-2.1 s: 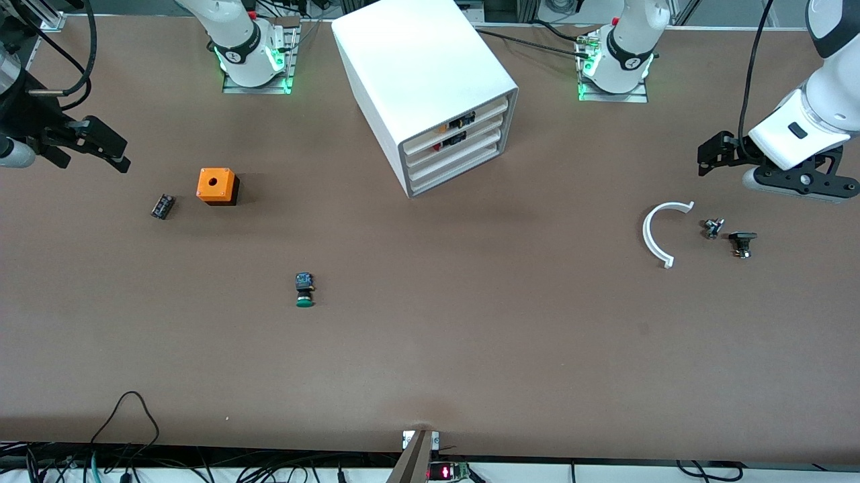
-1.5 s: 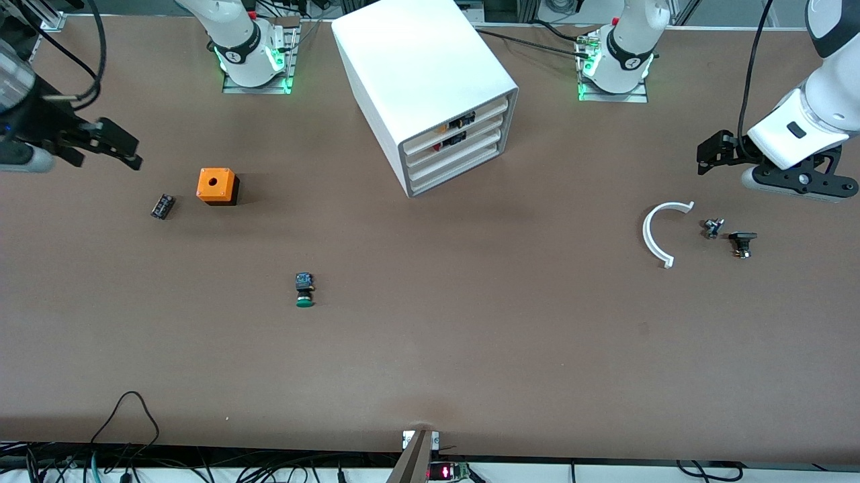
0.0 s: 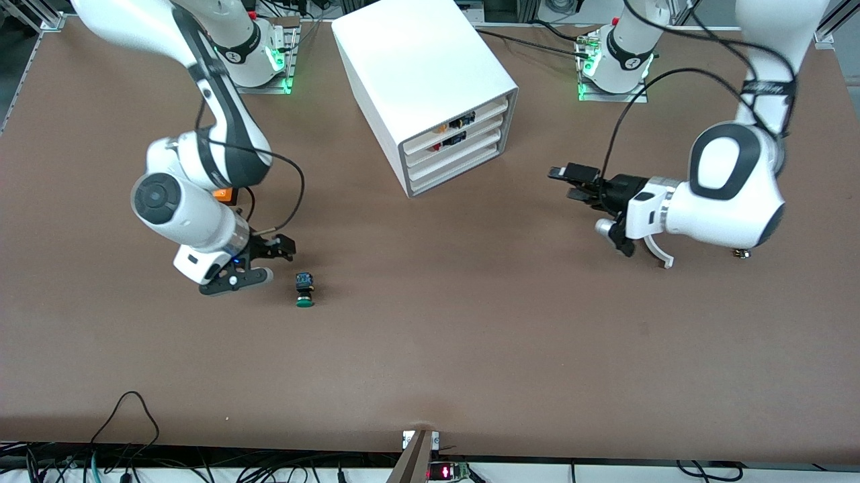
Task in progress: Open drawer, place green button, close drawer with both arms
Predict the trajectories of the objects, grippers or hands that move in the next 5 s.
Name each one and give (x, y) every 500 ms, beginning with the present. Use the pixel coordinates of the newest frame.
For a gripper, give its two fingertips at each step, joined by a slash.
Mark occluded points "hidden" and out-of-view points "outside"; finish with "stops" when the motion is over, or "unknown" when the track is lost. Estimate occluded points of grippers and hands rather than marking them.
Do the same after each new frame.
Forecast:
green push button: (305, 290) (305, 290) (305, 290) (305, 290) (304, 285) (308, 277) (328, 262) (359, 247) (413, 238) (450, 231) (471, 226)
white drawer: (438, 130) (438, 130) (438, 130) (438, 130) (438, 130) (438, 130) (450, 149) (468, 177) (471, 183) stops
robot's left gripper: (550, 173)/(568, 192) (519, 169)/(525, 182) (496, 161)/(498, 173) (478, 152)/(479, 164) (464, 147)/(464, 159) (463, 147)/(463, 150) (474, 169)/(474, 172) (494, 207)/(495, 209) (498, 214)/(499, 218) (516, 226)/(521, 238) (539, 228)/(556, 236)
robot's right gripper: (249, 266)/(287, 257) (277, 284)/(312, 274) (290, 286)/(319, 278) (298, 286)/(313, 284) (297, 274)/(313, 274) (302, 261)/(319, 265) (313, 249)/(330, 256) (361, 229)/(376, 241) (423, 221)/(435, 235) (457, 219)/(467, 232) (479, 215)/(488, 228)

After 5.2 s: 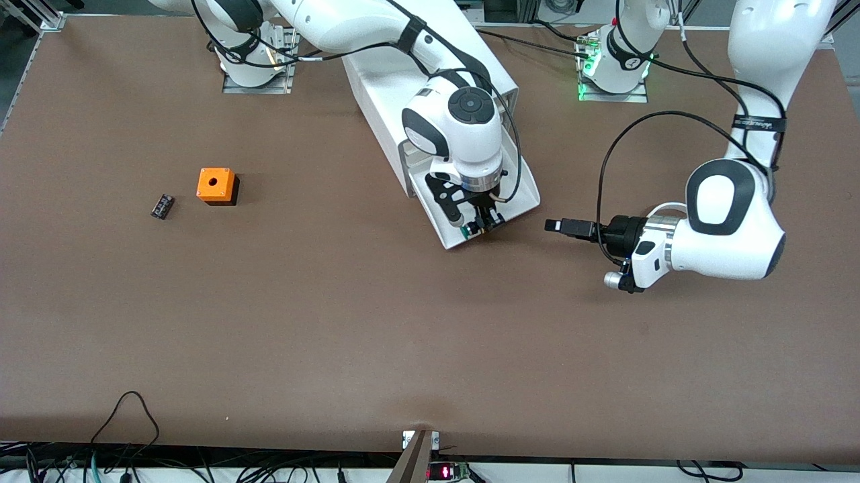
green push button: (478, 224) (482, 223) (483, 222) (484, 221) (484, 221) (484, 221) (484, 221) (476, 209) (465, 188) hidden hidden
white drawer: (472, 184) (472, 184) (472, 184) (472, 184) (472, 184) (472, 184) (472, 184) (464, 170) (453, 150) (442, 134) (439, 131)
robot's left gripper: (545, 225)/(566, 231) (580, 212)/(614, 213) (612, 205)/(655, 199) (644, 207)/(691, 197) (595, 241)/(634, 226) (527, 255)/(559, 237) (498, 251)/(528, 233) (476, 230)/(507, 215) (461, 205)/(493, 193) (448, 185)/(480, 174) (445, 170)/(477, 158)
robot's right gripper: (481, 217)/(489, 229) (485, 215)/(493, 227) (482, 212)/(496, 234) (448, 222)/(470, 252) (371, 236)/(403, 266) (291, 251)/(332, 269) (192, 252)/(237, 260) (118, 232)/(170, 232) (94, 199)/(150, 197) (87, 189)/(143, 187) (84, 190)/(141, 188)

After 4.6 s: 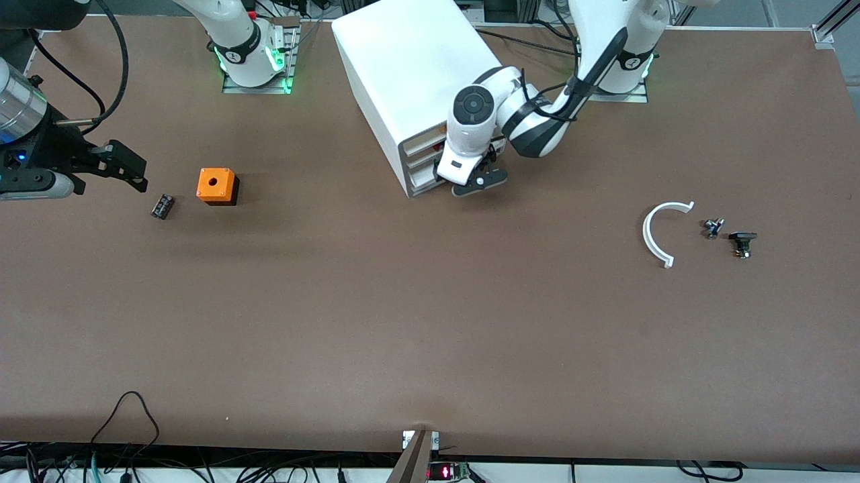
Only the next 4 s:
robot's left gripper: (446, 178)/(477, 166) (445, 169)/(477, 158) (452, 170)/(485, 156) (491, 202)/(529, 189) (541, 219)/(583, 210) (612, 205)/(662, 203) (705, 180)/(761, 187) (718, 183)/(774, 191) (716, 183)/(772, 189)
robot's right gripper: (86, 189)/(143, 188) (83, 190)/(141, 188) (79, 188)/(136, 188) (78, 187)/(135, 188) (77, 188)/(134, 188) (69, 187)/(128, 188) stops

